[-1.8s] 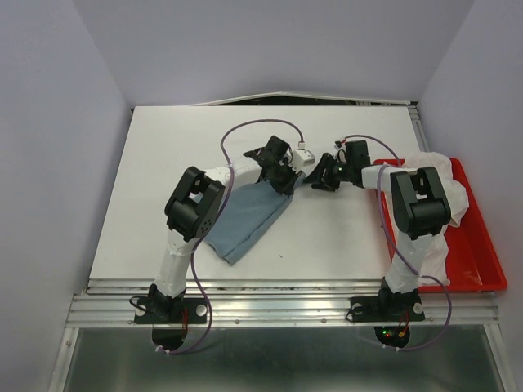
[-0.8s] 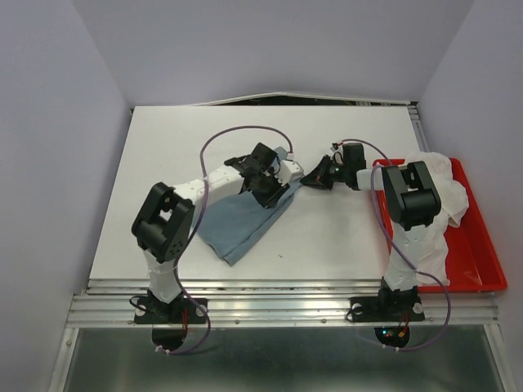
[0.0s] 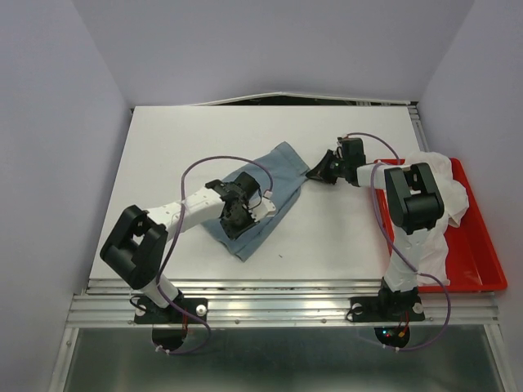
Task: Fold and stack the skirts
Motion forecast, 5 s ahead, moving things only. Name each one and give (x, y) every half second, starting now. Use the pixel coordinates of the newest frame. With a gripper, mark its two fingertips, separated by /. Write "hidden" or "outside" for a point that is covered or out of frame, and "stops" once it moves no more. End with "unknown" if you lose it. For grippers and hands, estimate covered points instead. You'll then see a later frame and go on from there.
blue denim skirt: (253, 201) (253, 201) (253, 201) (255, 203) (258, 206) (260, 208) (259, 208) (253, 195) (248, 185) (248, 185) (253, 192)
robot's left gripper: (235, 236)/(236, 239) (239, 243)/(242, 249) (240, 245)/(240, 245) (245, 231)/(245, 231) (261, 250)/(261, 250) (264, 256)/(267, 265) (237, 212)/(244, 221) (212, 189)/(219, 194) (214, 158)/(223, 166) (226, 192)/(233, 196) (222, 179)/(227, 181)
robot's right gripper: (311, 176)/(311, 176) (311, 176)/(311, 176) (311, 176)/(311, 176) (311, 176)/(311, 176) (311, 175)/(311, 175) (312, 175)/(312, 175) (312, 175)/(312, 175) (319, 194)/(323, 195) (319, 164)/(331, 164) (286, 170)/(290, 169) (297, 199)/(301, 197)

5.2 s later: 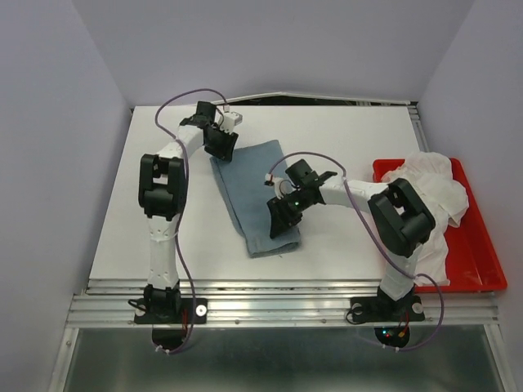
blue denim skirt: (256, 197) (258, 201) (258, 203) (255, 202) (251, 201) (249, 201) (251, 213) (264, 243) (264, 237) stops
robot's left gripper: (222, 155)/(231, 160) (208, 162)/(222, 187) (236, 235)/(229, 260) (261, 242)/(250, 263) (266, 240)/(258, 261) (260, 249)/(259, 254) (266, 263)/(266, 263) (275, 282)/(274, 282) (277, 233)/(277, 234) (267, 205)/(266, 206) (260, 190)/(261, 210)
robot's right gripper: (272, 236)/(278, 231) (285, 222)/(291, 215) (299, 233)/(305, 219) (281, 226)/(287, 215) (269, 224)/(275, 216) (268, 225)/(274, 217) (263, 206)/(274, 194) (260, 180)/(268, 173) (257, 209)/(260, 206) (255, 213)/(258, 210) (254, 208)/(261, 203)

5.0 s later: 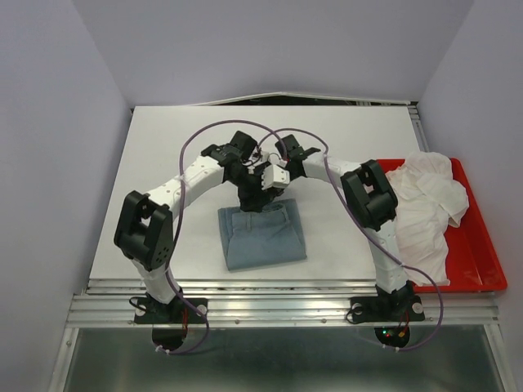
blue denim skirt: (261, 234) (261, 234) (261, 234) (261, 215) (261, 211) (261, 211) (244, 192) (203, 180) (160, 180) (154, 179) (149, 179)
robot's left gripper: (260, 190)/(261, 210) (252, 179)/(257, 190) (252, 209)/(260, 213) (238, 175)/(253, 179) (217, 144)/(243, 151) (250, 212)/(274, 215) (242, 190)/(266, 194) (176, 188)/(199, 194) (134, 190)/(159, 192) (124, 169)/(151, 174) (190, 142)/(217, 155)
robot's right gripper: (254, 208)/(261, 203) (269, 171)/(274, 169) (272, 227)/(279, 226) (264, 206)/(277, 203) (279, 180)/(301, 173) (325, 166)/(352, 167) (331, 170)/(357, 170) (331, 174)/(356, 173) (333, 176)/(358, 175) (331, 165)/(357, 164) (333, 184)/(357, 178)

